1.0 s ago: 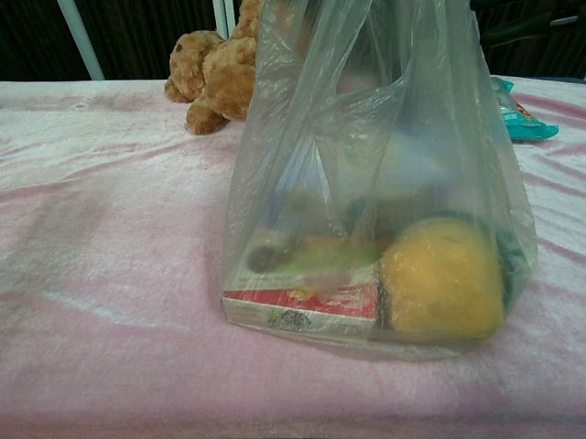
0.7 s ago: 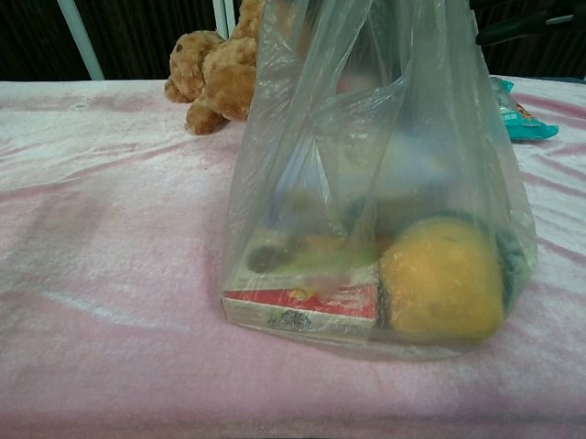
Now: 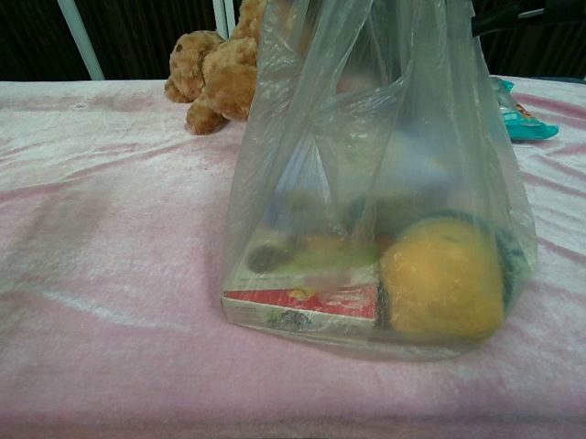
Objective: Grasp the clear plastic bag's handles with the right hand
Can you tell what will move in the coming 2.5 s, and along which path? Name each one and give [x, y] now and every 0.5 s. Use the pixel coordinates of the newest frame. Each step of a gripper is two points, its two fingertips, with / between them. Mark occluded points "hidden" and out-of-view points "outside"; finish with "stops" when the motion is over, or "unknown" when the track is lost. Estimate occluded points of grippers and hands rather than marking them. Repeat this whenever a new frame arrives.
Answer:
clear plastic bag with groceries: [378, 187] [378, 187] [377, 187] [372, 181] [384, 171] [391, 148]
red and white printed box: [304, 282] [304, 282] [304, 282] [304, 282] [314, 273] [341, 241]
round yellow fruit: [443, 280] [443, 280] [443, 280] [439, 277] [443, 269] [472, 217]
black robot gripper: [443, 35]/[438, 2] [389, 21]/[389, 14] [335, 37]/[333, 28] outside outside outside

